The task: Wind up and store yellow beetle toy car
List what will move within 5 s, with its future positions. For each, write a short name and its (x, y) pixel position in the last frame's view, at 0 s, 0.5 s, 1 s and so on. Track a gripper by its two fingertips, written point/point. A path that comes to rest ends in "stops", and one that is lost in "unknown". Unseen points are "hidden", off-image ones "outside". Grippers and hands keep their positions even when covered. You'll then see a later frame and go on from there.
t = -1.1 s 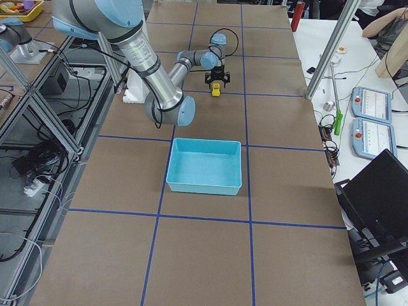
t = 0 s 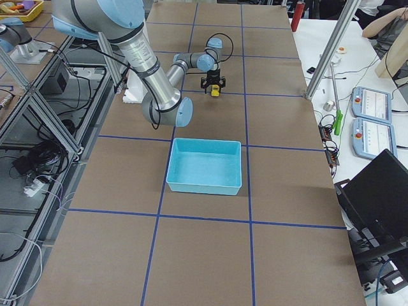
yellow beetle toy car: (215, 91) (215, 91) (216, 90) (219, 89) (230, 87) (238, 97) (241, 112) (224, 138) (214, 154) (211, 155) hidden
robot's right gripper: (206, 93)/(219, 93) (208, 94)/(220, 94) (210, 95)/(221, 94) (216, 93)/(223, 92) (228, 92)/(236, 91) (238, 100)/(247, 99) (235, 122)/(246, 122) (217, 150)/(227, 150) (207, 160)/(217, 159) (204, 160)/(215, 159) (199, 158)/(219, 157)

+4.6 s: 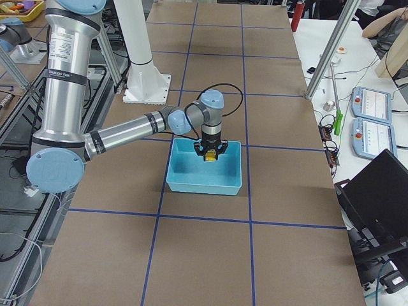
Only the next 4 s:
robot's right gripper: (202, 160)/(216, 158) (200, 159)/(220, 158) (211, 182)/(233, 188) (212, 204)/(222, 227) (219, 210)/(218, 235) stops

